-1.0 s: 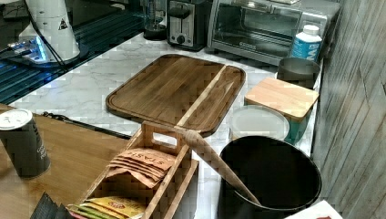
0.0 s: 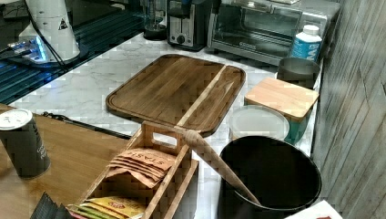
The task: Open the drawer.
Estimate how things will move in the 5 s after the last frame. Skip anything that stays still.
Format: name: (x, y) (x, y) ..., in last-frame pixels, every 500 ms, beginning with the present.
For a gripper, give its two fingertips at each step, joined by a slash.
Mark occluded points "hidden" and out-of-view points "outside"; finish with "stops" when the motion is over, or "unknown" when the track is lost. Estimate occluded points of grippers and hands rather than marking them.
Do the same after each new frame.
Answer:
wooden drawer with black handle: (76, 168) (76, 168) (76, 168) (76, 168) (76, 168) (76, 168) (76, 168) (76, 168) (76, 168) (78, 166) (87, 156)
black robot gripper: (186, 16)/(215, 13) (169, 42)/(192, 32) (147, 59)/(172, 45) (126, 81)/(153, 66) (124, 95)/(151, 79) (123, 109)/(149, 92) (122, 123)/(147, 106) (112, 128)/(141, 113) (102, 134)/(135, 121) (97, 136)/(132, 125) (107, 126)/(140, 113)

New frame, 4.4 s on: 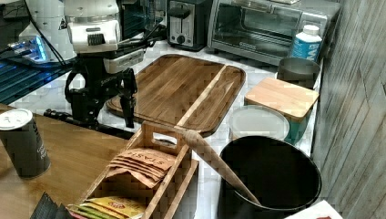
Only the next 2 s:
wooden drawer with black handle: (76, 168) (86, 158) (95, 149) (109, 134) (125, 117)
black robot gripper: (95, 139)/(130, 127) (105, 128)/(139, 115) (115, 118)/(147, 104) (129, 106)/(158, 93) (146, 94)/(171, 83)

